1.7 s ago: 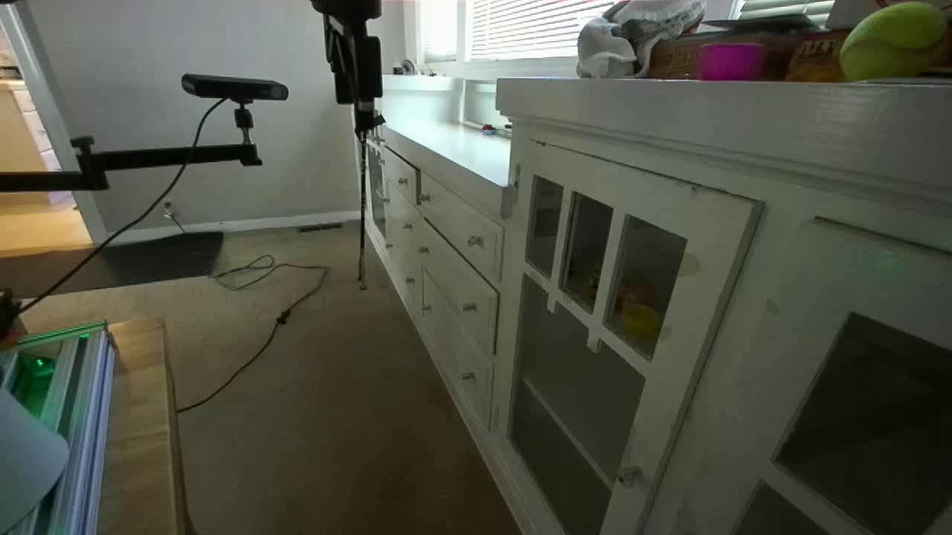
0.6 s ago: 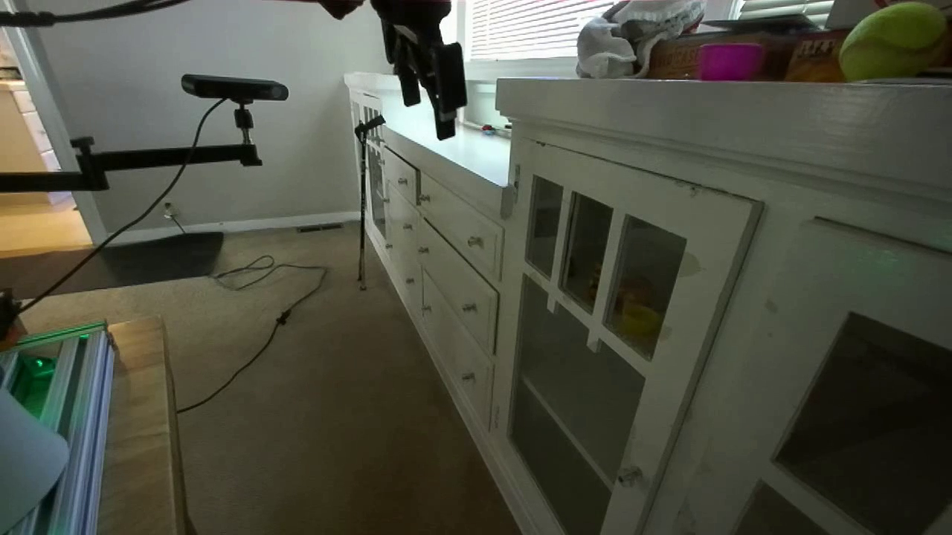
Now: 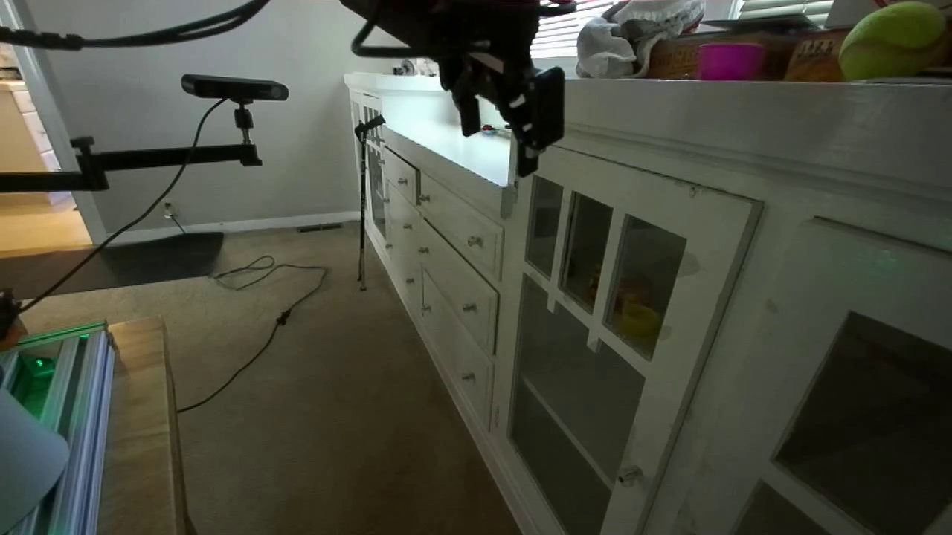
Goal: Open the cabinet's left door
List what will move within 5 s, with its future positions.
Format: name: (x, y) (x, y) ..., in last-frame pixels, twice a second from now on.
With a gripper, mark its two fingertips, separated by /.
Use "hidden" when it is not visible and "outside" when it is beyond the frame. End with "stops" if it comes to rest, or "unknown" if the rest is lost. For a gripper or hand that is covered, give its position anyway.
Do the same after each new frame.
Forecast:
gripper: (529, 172)/(477, 136) (626, 180)/(562, 144) (665, 210)/(597, 170) (710, 234)/(633, 197) (751, 246)/(668, 208) (750, 244)/(668, 207) (747, 245)/(665, 208) (741, 244)/(659, 209) (742, 239)/(657, 209) (743, 233)/(656, 207) (745, 228)/(656, 209)

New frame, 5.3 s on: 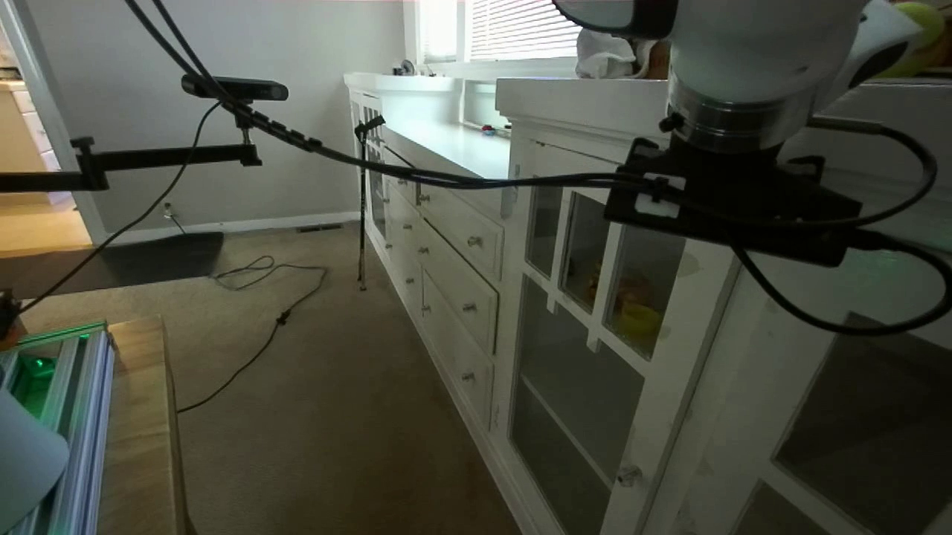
white glass-paned cabinet door: (602, 342) (602, 342) (602, 342) (602, 342) (602, 342) (602, 342) (601, 342) (598, 343) (595, 343) (577, 346) (549, 349)
gripper: (743, 230)/(654, 213) (712, 242)/(628, 224) (733, 253)/(642, 234) (759, 251)/(663, 231) (750, 243)/(659, 225) (745, 241)/(657, 223) (745, 241)/(657, 225) (741, 242)/(654, 224) (730, 244)/(642, 224) (693, 248)/(606, 227) (613, 267)/(530, 243)

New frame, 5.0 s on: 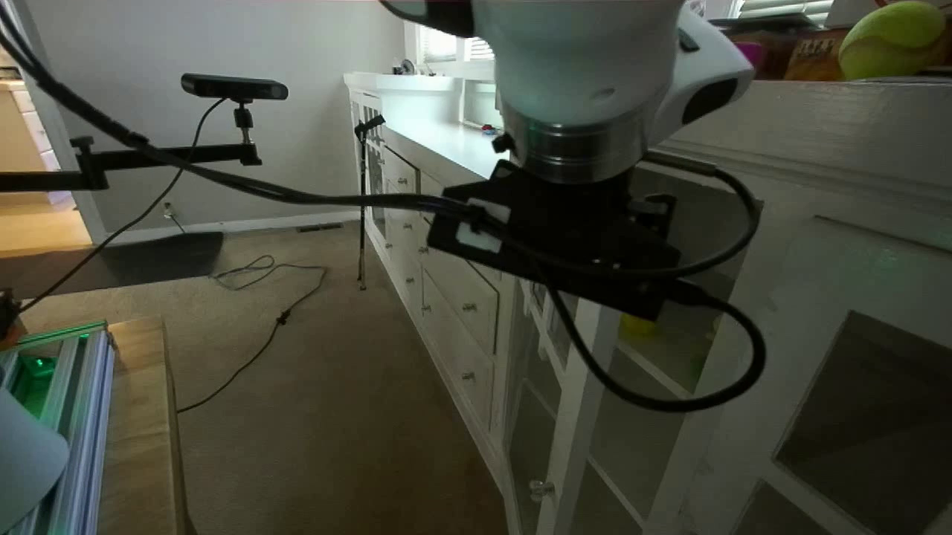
white glass-paned cabinet door: (549, 349) (537, 349) (524, 349) (519, 349) (519, 349) (519, 349) (519, 349) (519, 349) (514, 349) (496, 349) (471, 347)
gripper: (613, 267)/(530, 243) (541, 279)/(455, 253) (582, 247)/(447, 227) (700, 65)/(547, 76) (717, 119)/(592, 130) (684, 180)/(582, 172) (673, 203)/(580, 188) (674, 228)/(583, 210) (661, 245)/(574, 225) (624, 254)/(542, 231) (567, 254)/(485, 234)

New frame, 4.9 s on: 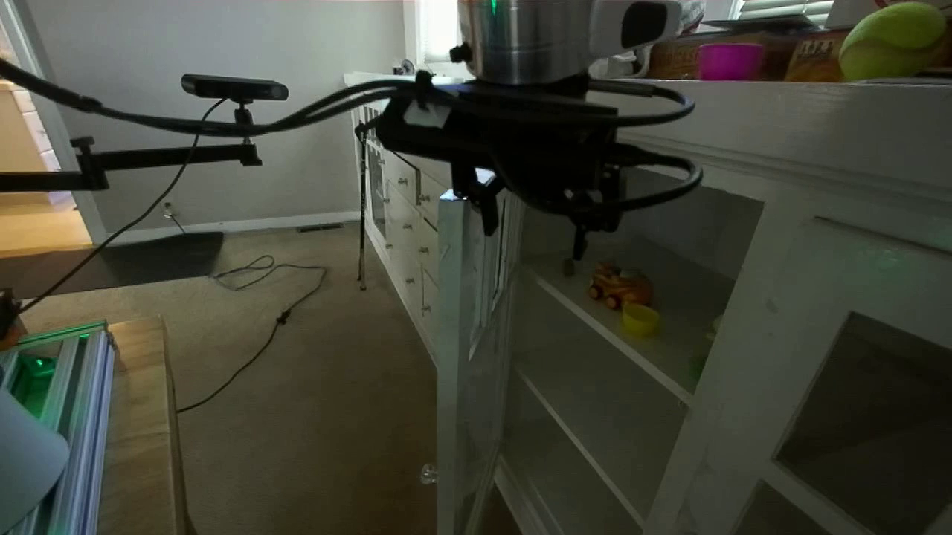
white glass-paned cabinet door: (474, 348) (450, 345) (435, 342) (424, 339) (415, 336) (405, 332) (396, 326) (392, 322) (389, 319) stops
gripper: (576, 254)/(494, 233) (507, 246)/(425, 227) (467, 210)/(388, 191) (434, 208)/(357, 188) (411, 209)/(335, 191) (401, 221)/(332, 210) (372, 228)/(308, 218) (362, 216)/(301, 211) (358, 212)/(300, 212) (358, 201)/(303, 203) (358, 197)/(306, 201)

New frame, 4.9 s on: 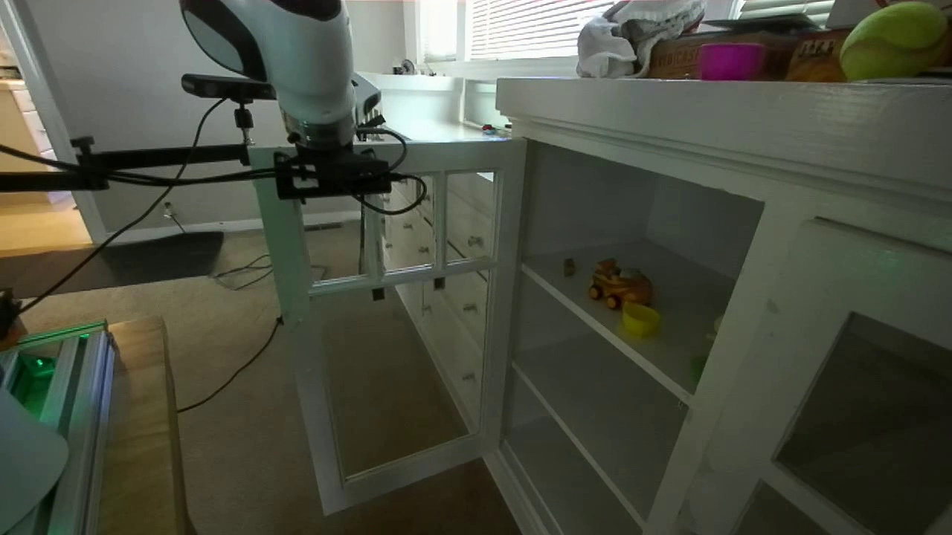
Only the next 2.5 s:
gripper: (358, 197)/(305, 201) (357, 197)/(306, 202) (386, 209)/(334, 220) (448, 204)/(394, 223) (452, 213)/(395, 233) (453, 202)/(396, 223)

